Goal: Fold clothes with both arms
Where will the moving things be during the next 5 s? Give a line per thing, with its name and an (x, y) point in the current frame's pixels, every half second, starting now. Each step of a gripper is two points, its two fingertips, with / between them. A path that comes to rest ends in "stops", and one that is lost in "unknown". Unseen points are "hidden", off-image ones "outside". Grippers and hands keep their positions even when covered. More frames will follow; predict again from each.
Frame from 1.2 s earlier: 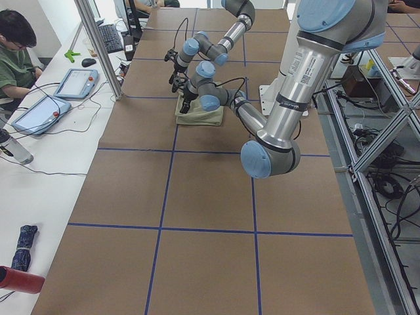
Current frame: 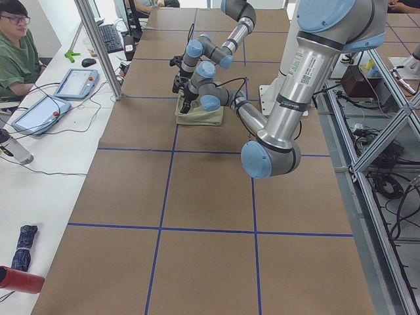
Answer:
robot's left gripper: (182, 112)/(184, 99) (182, 113)/(185, 100) (182, 113)/(185, 100) (182, 113)/(185, 100) (182, 116)/(185, 102) (184, 122)/(187, 110) (188, 123)/(191, 111) (176, 128)/(178, 117) (160, 137)/(163, 126) (154, 128)/(161, 117) (146, 154)/(160, 141)
robot's right gripper: (176, 93)/(183, 88) (179, 94)/(184, 90) (180, 92)/(180, 91) (176, 86)/(177, 86) (174, 86)/(177, 83) (170, 75)/(176, 68) (171, 71)/(177, 63) (172, 71)/(177, 63) (174, 68)/(179, 61) (176, 50)/(178, 42) (186, 14)/(185, 7)

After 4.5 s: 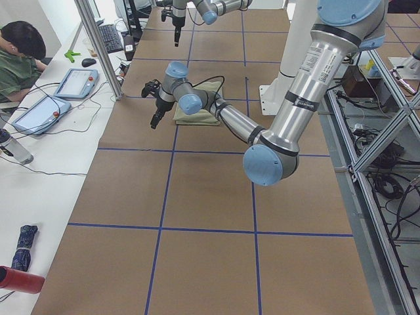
robot's left gripper: (153, 128)/(161, 117) (146, 159)/(161, 145) (161, 207)/(174, 187) (182, 224)/(189, 200) (186, 224)/(192, 199) (191, 229)/(197, 204) stops
robot's right gripper: (176, 47)/(178, 39) (188, 11)/(186, 5) (207, 6)/(207, 0) (213, 6)/(212, 1) stops

